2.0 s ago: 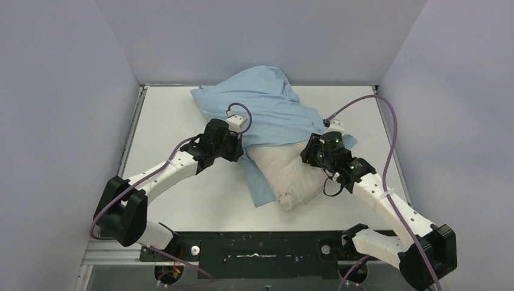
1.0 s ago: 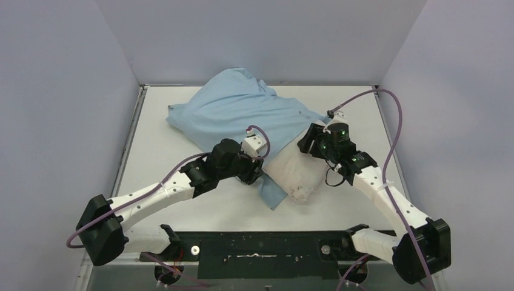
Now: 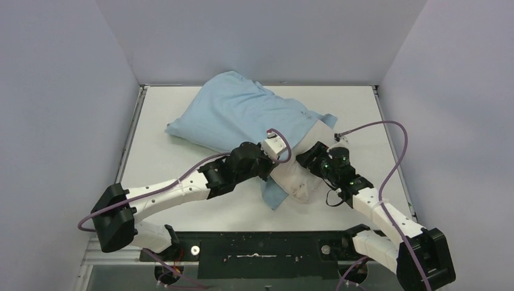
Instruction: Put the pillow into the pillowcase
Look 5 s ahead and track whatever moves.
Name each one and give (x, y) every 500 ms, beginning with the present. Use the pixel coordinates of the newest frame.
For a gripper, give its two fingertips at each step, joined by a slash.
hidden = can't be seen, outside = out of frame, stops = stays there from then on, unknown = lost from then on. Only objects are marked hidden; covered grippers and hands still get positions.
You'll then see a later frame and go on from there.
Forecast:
white pillow: (255, 133) (251, 136) (250, 134) (250, 134) (247, 129) (243, 118) (246, 114) (249, 115) (248, 118) (248, 125) (249, 125)
robot's left gripper: (278, 162)/(278, 162) (277, 181)/(278, 183) (284, 147)/(295, 159) (298, 137)/(312, 153) (295, 141)/(295, 141) (276, 100)/(276, 100) (272, 98)/(273, 98) (264, 99)/(264, 100) (259, 108)/(259, 108) (253, 114)/(264, 121) (252, 116)/(263, 125)
robot's right gripper: (298, 158)/(306, 163) (296, 159)/(306, 164) (313, 152)/(330, 160) (338, 152)/(350, 167) (336, 152)/(348, 165) (318, 148)/(325, 157) (305, 136)/(313, 146) (304, 141)/(304, 141) (305, 135)/(305, 135) (302, 141)/(302, 141) (303, 141)/(303, 141)

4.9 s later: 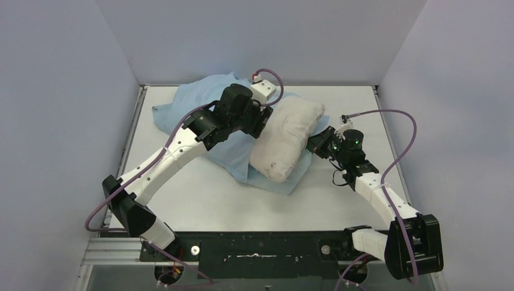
white pillow: (249, 125) (248, 125) (247, 124) (247, 124) (249, 123) (260, 122) (275, 112) (274, 101) (270, 96) (275, 90) (222, 100)
light blue pillowcase: (236, 129) (236, 128) (235, 128) (235, 128) (237, 128) (249, 127) (267, 128) (273, 124) (272, 117) (271, 121) (226, 125)
robot's left gripper: (252, 116)/(262, 124) (253, 118)/(263, 127) (246, 113)/(255, 121) (246, 115)/(251, 119) (251, 110)/(257, 116) (271, 106)/(271, 106) (267, 81)/(267, 81) (248, 46)/(248, 46) (244, 44)/(244, 44) (255, 55)/(255, 55) (214, 25)/(214, 25)
robot's right gripper: (303, 141)/(303, 141) (303, 141)/(303, 141) (303, 141)/(303, 141) (302, 141)/(302, 141) (302, 141)/(302, 141) (307, 134)/(307, 134) (322, 70)/(322, 70) (315, 41)/(315, 41) (297, 30)/(297, 30) (294, 11)/(294, 11) (267, 32)/(267, 32)

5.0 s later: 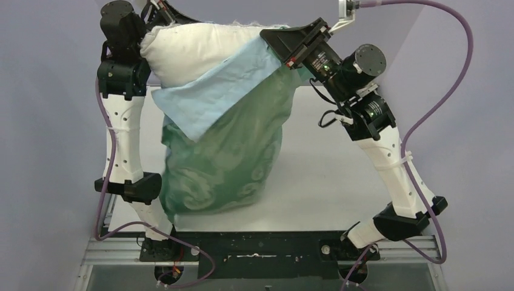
white pillow: (218, 100) (227, 80) (229, 116) (229, 126) (229, 126) (227, 126) stops
light blue pillowcase: (223, 125) (217, 87) (222, 114) (223, 122) stops
robot's left gripper: (210, 25)/(210, 25) (225, 32)/(225, 32) (248, 130)/(253, 132) (238, 159)/(245, 163) (247, 155)/(255, 160) (253, 174)/(253, 174) (255, 188)/(259, 192) (262, 141)/(275, 151) (278, 140)/(290, 155) (281, 144)/(292, 162) (276, 145)/(276, 145)
robot's right gripper: (262, 31)/(262, 31) (259, 66)/(259, 66) (290, 149)/(290, 149) (297, 138)/(306, 141) (291, 140)/(301, 144) (274, 146)/(284, 149) (281, 144)/(291, 148) (310, 135)/(327, 143) (327, 143)/(342, 155) (329, 144)/(344, 156) (321, 141)/(332, 151)

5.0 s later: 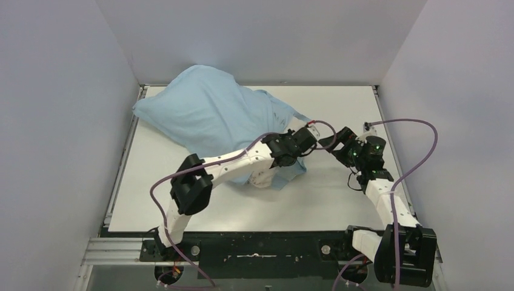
white pillow: (225, 123) (228, 119) (229, 117) (230, 116) (232, 115) (234, 114) (236, 113) (235, 116) (233, 119) (227, 122) (222, 125)
light blue pillowcase: (222, 121) (224, 123) (224, 124) (222, 122) (225, 121) (231, 121) (238, 121) (238, 121) (236, 121) (232, 123) (228, 126)
robot's left gripper: (276, 145)/(276, 145) (263, 111)/(263, 112) (268, 114)/(268, 114) (265, 107)/(266, 107) (260, 103)/(260, 103) (251, 98)/(251, 98) (244, 106)/(244, 106) (240, 113)/(241, 113) (244, 125)/(244, 125) (247, 137)/(248, 137) (241, 155)/(241, 155)
robot's right gripper: (320, 141)/(331, 151) (287, 144)/(295, 147) (270, 134)/(281, 136) (264, 128)/(281, 130) (271, 122)/(271, 122) (285, 119)/(285, 119) (287, 118)/(287, 118) (303, 110)/(303, 110) (279, 122)/(279, 122) (258, 140)/(258, 140) (261, 142)/(261, 142)

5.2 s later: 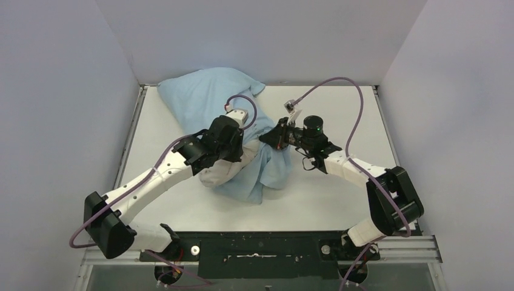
white pillow: (220, 125) (230, 126) (230, 127) (230, 127) (230, 126) (230, 123) (230, 121) stops
robot's left gripper: (240, 152)/(240, 152) (267, 138)/(275, 140) (250, 141)/(264, 150) (256, 162)/(270, 177) (261, 170)/(261, 171) (259, 154)/(259, 154) (263, 143)/(263, 143) (263, 144)/(263, 144) (263, 143)/(263, 143) (263, 141)/(263, 141) (263, 147)/(263, 147)
robot's right gripper: (262, 137)/(262, 137) (300, 130)/(303, 131) (295, 157)/(302, 160) (293, 164)/(299, 169) (289, 160)/(293, 164) (289, 161)/(293, 165) (294, 157)/(298, 161) (285, 158)/(289, 162) (283, 157)/(283, 157) (275, 173)/(275, 173) (273, 165)/(273, 165)

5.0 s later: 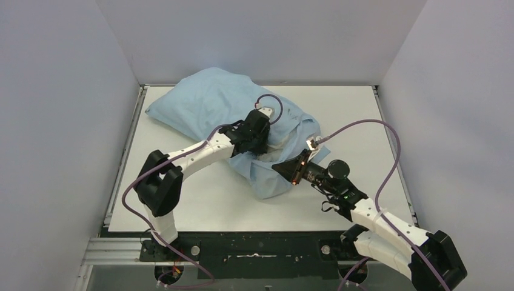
robot's left gripper: (263, 147)/(263, 147) (254, 148)/(262, 151) (262, 145)/(269, 150) (269, 146)/(269, 146) (278, 143)/(278, 143) stops
robot's right gripper: (273, 165)/(273, 165) (292, 156)/(298, 157) (295, 153)/(301, 156) (305, 148)/(310, 150) (302, 146)/(302, 146) (314, 144)/(314, 144) (307, 151)/(312, 153) (307, 153)/(311, 154) (315, 162)/(319, 164) (309, 156)/(314, 157) (300, 160)/(305, 161)

